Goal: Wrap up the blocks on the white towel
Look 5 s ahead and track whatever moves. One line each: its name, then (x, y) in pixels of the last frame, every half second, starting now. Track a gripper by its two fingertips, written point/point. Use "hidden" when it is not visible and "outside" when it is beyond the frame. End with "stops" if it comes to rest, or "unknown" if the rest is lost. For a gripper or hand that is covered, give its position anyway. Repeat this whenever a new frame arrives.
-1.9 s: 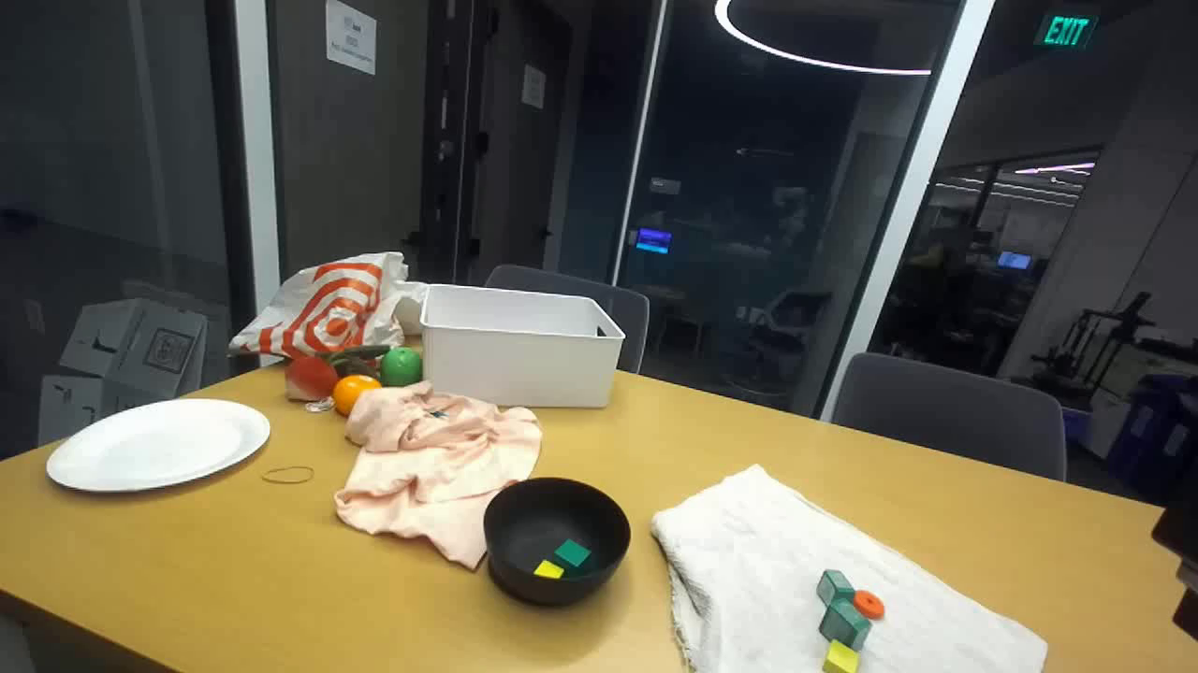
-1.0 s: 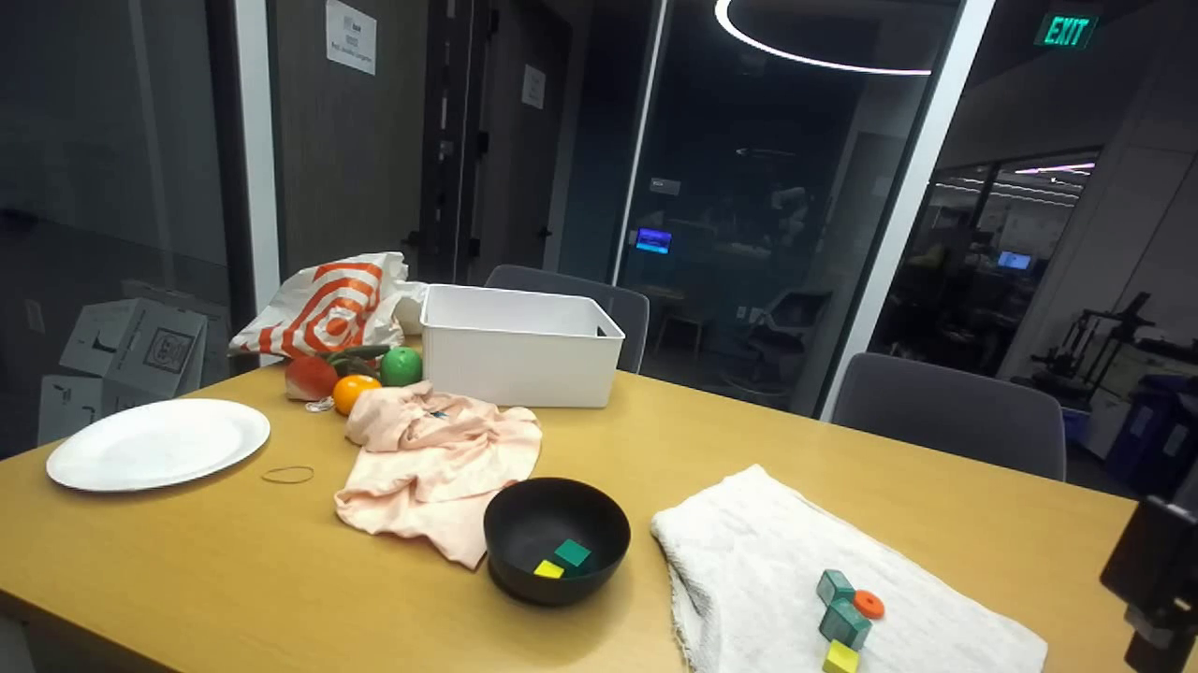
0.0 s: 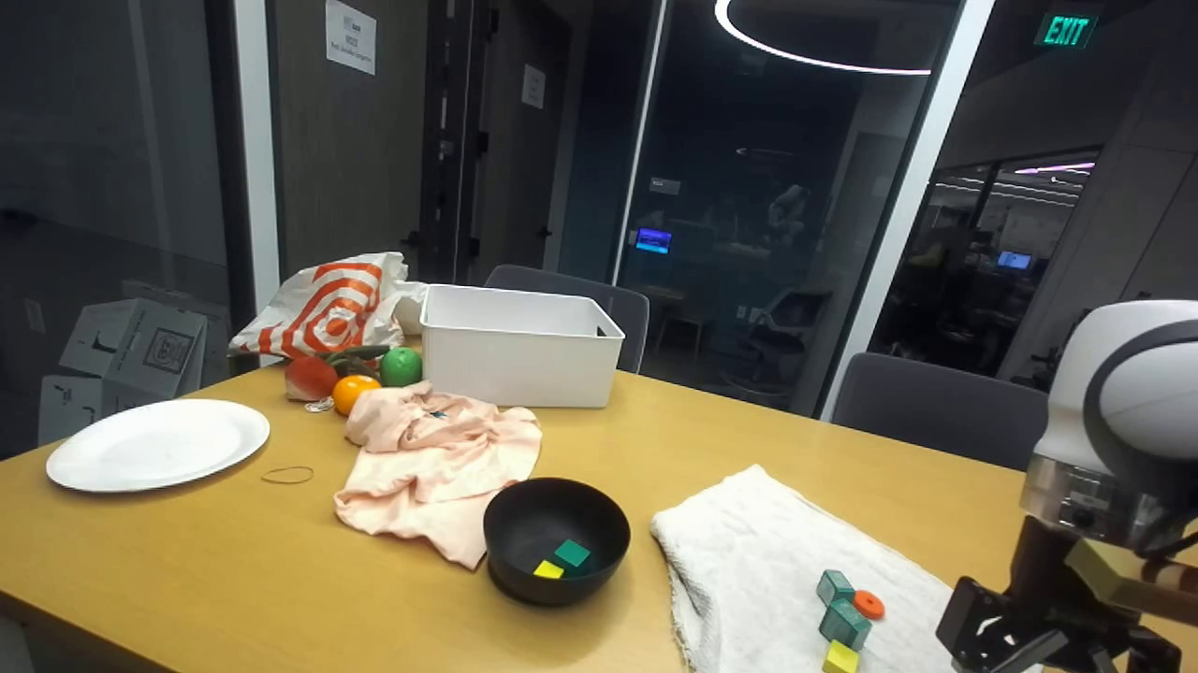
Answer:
white towel: (827, 591) (827, 591) (827, 591) (827, 591) (827, 591) (827, 591) (830, 591) (833, 590) (834, 587) (828, 576) (821, 567)
gripper: outside outside outside outside outside outside outside outside outside (893, 567)/(885, 567) (819, 525)/(812, 526)

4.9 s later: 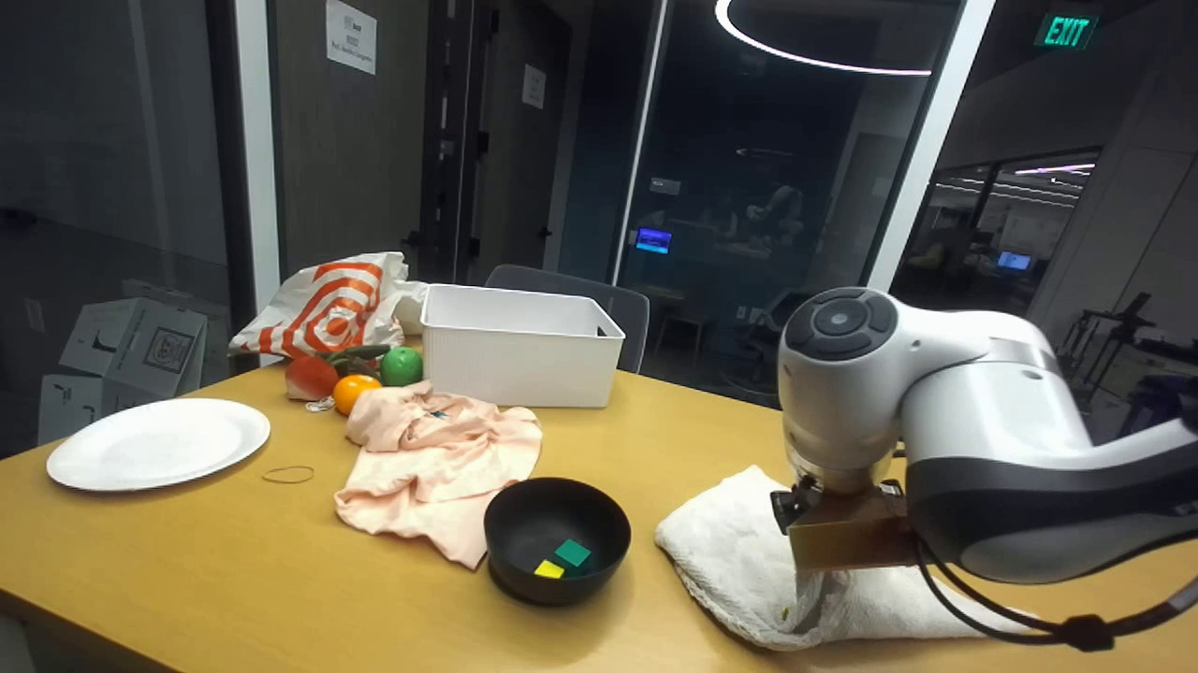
white towel: (824, 568) (812, 563) (801, 557) (801, 557) (801, 557) (801, 557) (801, 557) (802, 558) (795, 551) (790, 546) (790, 541)
gripper: (836, 530)/(828, 530) (797, 489)/(788, 491) (801, 508)/(755, 516) (806, 505)/(745, 516) (799, 477)/(739, 483) (801, 460)/(743, 461) (788, 486)/(732, 485) (783, 495)/(729, 492) (767, 494)/(732, 489) (747, 491)/(743, 490) (753, 484)/(749, 483)

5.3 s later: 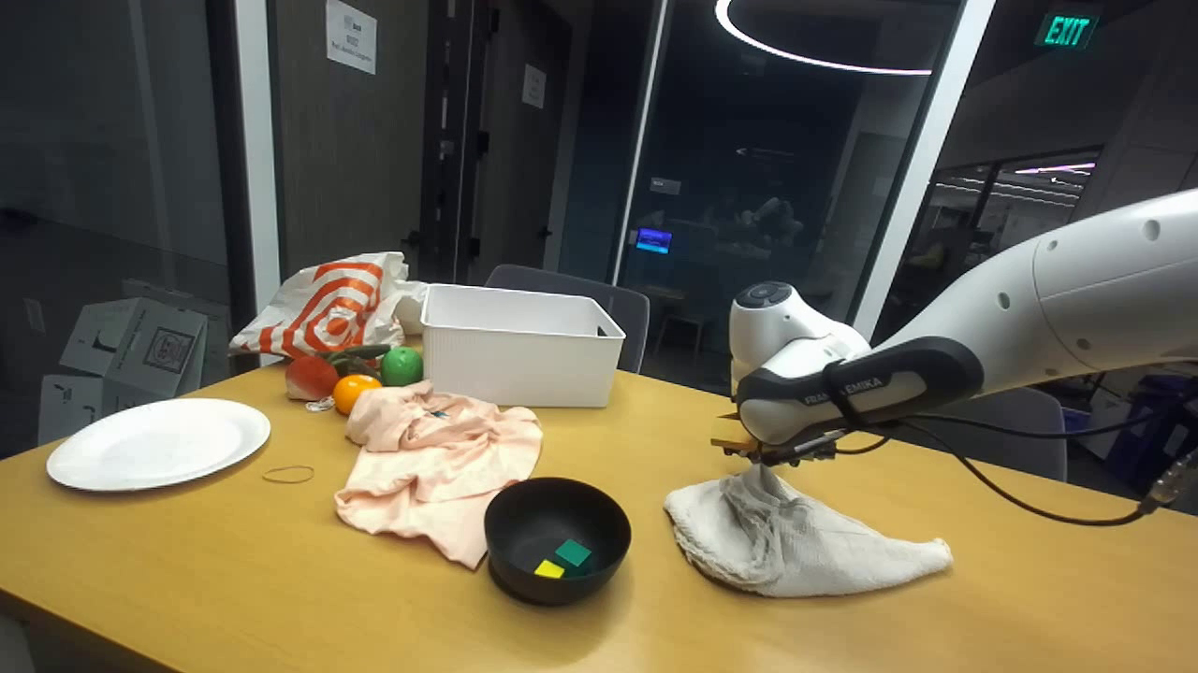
white towel: (792, 537) (801, 526) (807, 533) (812, 543) (816, 549) (817, 554) (818, 556) (819, 553) stops
gripper: (765, 469)/(760, 468) (800, 448)/(795, 447) (845, 500)/(839, 500) (818, 566)/(811, 566) (874, 542)/(835, 546) (953, 534)/(875, 536) (959, 590)/(885, 574) (952, 580)/(892, 549) (940, 561)/(889, 522) (918, 574)/(875, 537) (901, 557)/(885, 543)

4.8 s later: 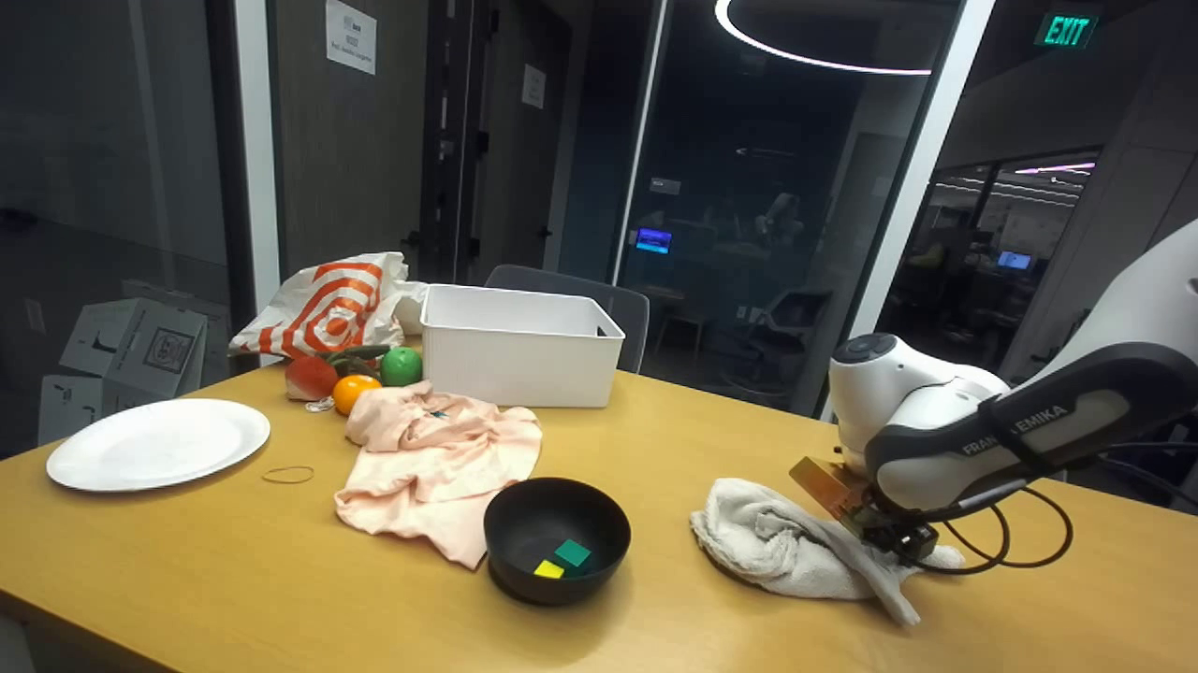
white towel: (820, 548) (815, 543) (800, 525) (765, 500) (806, 545) (847, 589) (908, 604) (933, 596) (949, 593) (955, 610) (965, 641)
gripper: (908, 563)/(881, 539) (889, 545)/(885, 542) (874, 471)/(870, 468) (799, 418)/(796, 415) (730, 474)/(726, 471) (788, 542)/(782, 539) (871, 537)/(865, 537) (925, 484)/(918, 484) (978, 501)/(971, 501) (998, 544)/(991, 545) (1020, 614)/(1011, 615)

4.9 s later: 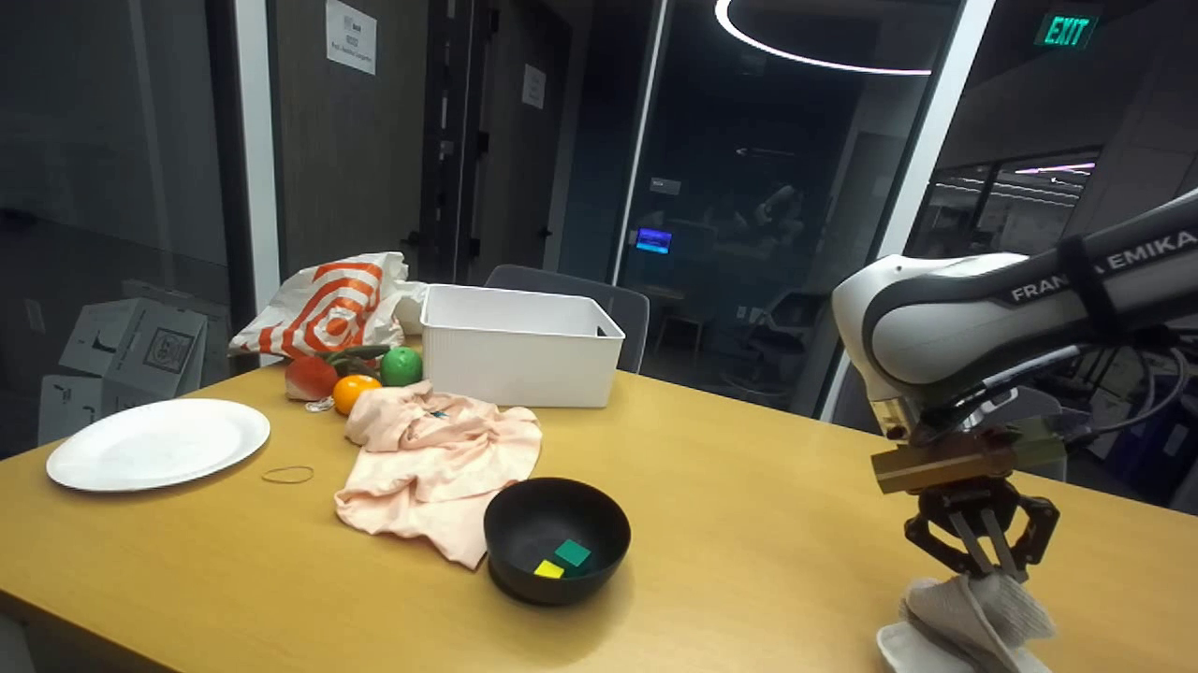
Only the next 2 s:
white towel: (966, 639) (959, 655) (949, 648) (939, 639) (932, 632)
gripper: (1020, 602)/(1012, 603) outside outside (1024, 597)/(928, 583) (1069, 519)/(960, 494)

